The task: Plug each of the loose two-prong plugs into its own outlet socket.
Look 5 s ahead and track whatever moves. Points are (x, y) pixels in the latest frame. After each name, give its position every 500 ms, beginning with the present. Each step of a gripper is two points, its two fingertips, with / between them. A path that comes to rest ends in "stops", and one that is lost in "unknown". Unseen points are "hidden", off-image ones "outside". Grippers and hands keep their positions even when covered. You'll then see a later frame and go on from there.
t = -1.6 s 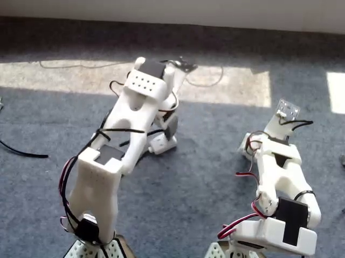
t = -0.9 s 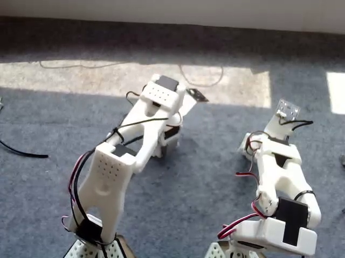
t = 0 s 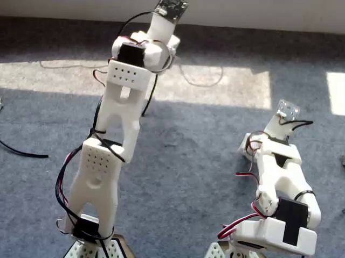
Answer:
left gripper: (157, 55)/(170, 61) (132, 43)/(150, 48) (107, 30)/(130, 35) (92, 23)/(119, 27) outside outside outside outside outside outside outside

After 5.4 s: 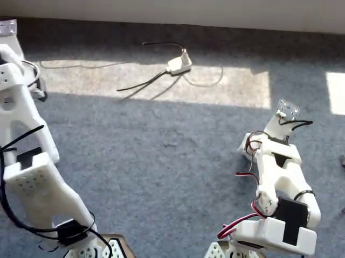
white socket with black cord: hidden hidden (149, 140) (143, 147) (146, 146) (153, 148) stops
left gripper: (28, 99)/(43, 100) (85, 122)/(100, 125) (142, 144)/(156, 150) (137, 147)/(151, 150) (140, 149)/(155, 153) (144, 150)/(166, 159) (85, 118)/(107, 122) (24, 86)/(45, 83) outside outside outside

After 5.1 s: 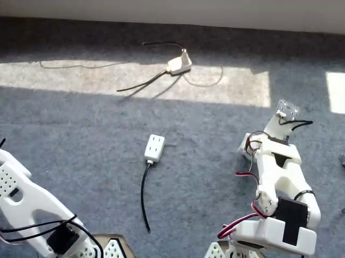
left gripper: outside outside outside outside (39, 148)/(47, 154) (33, 136)/(43, 140) (25, 121)/(37, 123) (30, 111)/(49, 110) (34, 116)/(57, 114) (26, 121)/(45, 119) (36, 117)/(58, 114)

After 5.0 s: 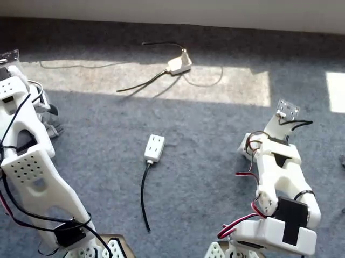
white two-prong plug: (38, 120) (39, 120) (40, 120) (41, 120) hidden hidden (76, 152) hidden hidden hidden (74, 155)
left gripper: (36, 117)/(58, 114) (36, 119)/(54, 116) (36, 121)/(51, 118) (38, 122)/(49, 120) (44, 114)/(53, 113) (57, 119)/(65, 119) (80, 155)/(90, 159) (81, 156)/(93, 162) (80, 154)/(93, 160) (76, 155)/(90, 162) (72, 148)/(84, 155)

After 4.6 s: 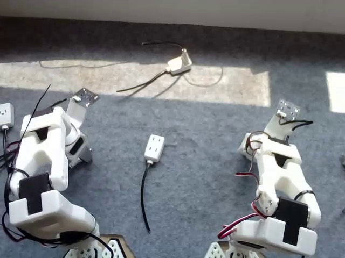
white two-prong plug: hidden (74, 155) (74, 155) (74, 155) hidden hidden hidden hidden (157, 121) (161, 121) (167, 121)
left gripper: (75, 155)/(89, 163) (71, 146)/(83, 153) (67, 147)/(79, 154) (65, 150)/(77, 158) (69, 155)/(79, 163) (74, 155)/(81, 160) (77, 132)/(85, 136) (114, 111)/(123, 114) (146, 118)/(156, 122) (156, 120)/(167, 123) (161, 121)/(173, 124)
right gripper: (253, 156)/(257, 158) (253, 156)/(257, 158) (253, 156)/(257, 158) (253, 156)/(257, 158) (253, 156)/(257, 158) (253, 156)/(257, 158) (253, 156)/(257, 158) (253, 156)/(257, 158) (253, 156)/(257, 158) (239, 135)/(243, 136) (222, 108)/(225, 108)

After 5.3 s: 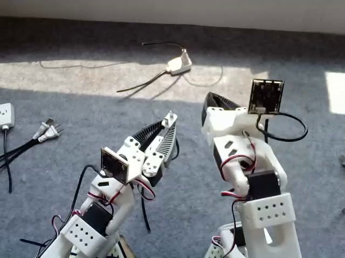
white two-prong plug: (169, 121) (178, 128) (179, 132) (179, 138) (171, 150) (169, 152) (169, 152) hidden hidden hidden (168, 154)
left gripper: (163, 121)/(175, 124) (173, 128)/(184, 131) (174, 131)/(185, 134) (178, 129)/(182, 131) (170, 123)/(172, 124) (162, 129)/(168, 132) (158, 133)/(167, 138) (154, 151)/(167, 158) (161, 152)/(173, 160) (162, 155)/(175, 162) (163, 157)/(176, 163)
right gripper: (209, 94)/(211, 93) (160, 133)/(163, 131) (162, 127)/(165, 126) (189, 117)/(193, 116) (214, 114)/(217, 112) (225, 127)/(229, 126) (230, 137)/(233, 137) stops

